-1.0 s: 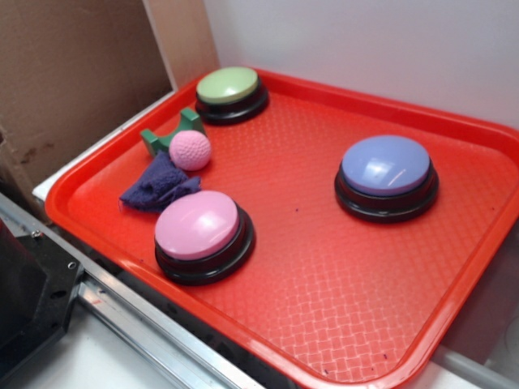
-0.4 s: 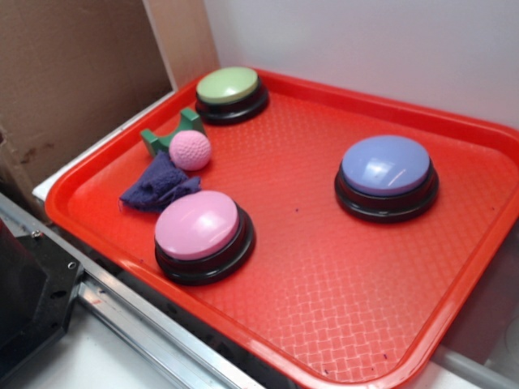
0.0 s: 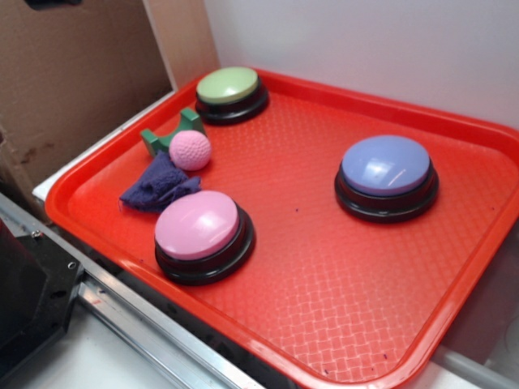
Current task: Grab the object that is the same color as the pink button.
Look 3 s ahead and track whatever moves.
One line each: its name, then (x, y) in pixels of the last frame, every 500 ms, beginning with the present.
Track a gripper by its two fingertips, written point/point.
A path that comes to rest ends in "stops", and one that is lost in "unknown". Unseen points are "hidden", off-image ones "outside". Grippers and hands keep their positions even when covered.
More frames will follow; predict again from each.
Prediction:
pink golf ball: (191, 151) (191, 151) (191, 151) (194, 150) (199, 149) (195, 143) (192, 132)
black robot gripper: outside outside (132, 112)/(178, 88) (164, 154)/(208, 136) (177, 164)/(219, 148) (179, 151)/(209, 143) (176, 133)/(200, 133)

